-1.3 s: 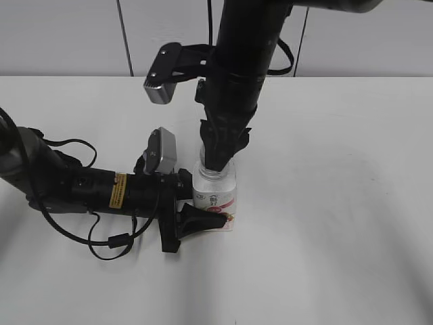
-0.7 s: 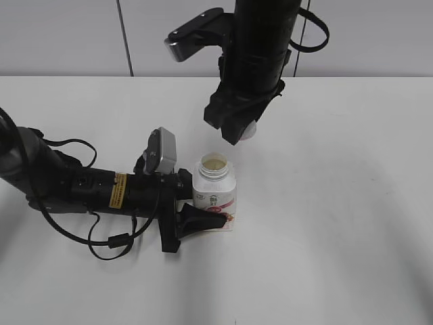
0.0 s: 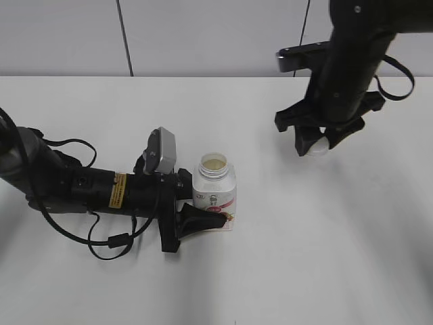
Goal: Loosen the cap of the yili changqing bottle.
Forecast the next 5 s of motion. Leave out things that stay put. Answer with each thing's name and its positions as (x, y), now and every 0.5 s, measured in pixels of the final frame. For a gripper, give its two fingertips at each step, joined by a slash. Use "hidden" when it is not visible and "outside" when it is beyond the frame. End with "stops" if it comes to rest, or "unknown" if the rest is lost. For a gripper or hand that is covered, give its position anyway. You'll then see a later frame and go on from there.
white bottle cap: (316, 146) (352, 161) (372, 175) (367, 185) (363, 190) stops
robot's left gripper: (223, 201)/(227, 220) (223, 200)/(227, 220) (223, 199)/(227, 219) (223, 199)/(227, 218) (223, 199)/(227, 218) (222, 196)/(227, 215) (222, 193)/(227, 214) (224, 180)/(231, 210) (227, 162)/(232, 194) (216, 116)/(227, 146) (67, 50)/(105, 68)
robot's right gripper: (304, 155)/(327, 149) (360, 180)/(385, 180) (357, 183)/(381, 184) (354, 184)/(378, 185) (353, 191)/(376, 191) (348, 189)/(380, 192) (356, 152)/(391, 155) (360, 139)/(396, 142) (360, 139)/(396, 142) (369, 113)/(406, 116) (387, 80)/(426, 83)

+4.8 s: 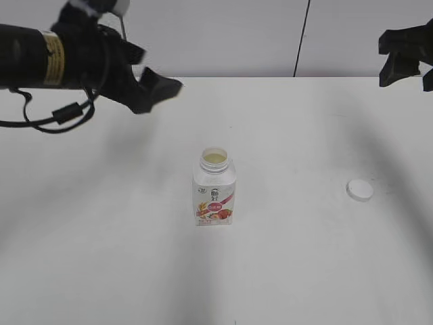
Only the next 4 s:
robot's left gripper: (140, 60)/(168, 83) (11, 98)/(56, 108) outside/(34, 123) outside outside stops
robot's right gripper: (385, 84)/(423, 87) (392, 90)/(431, 92) (423, 150)/outside outside outside outside stops

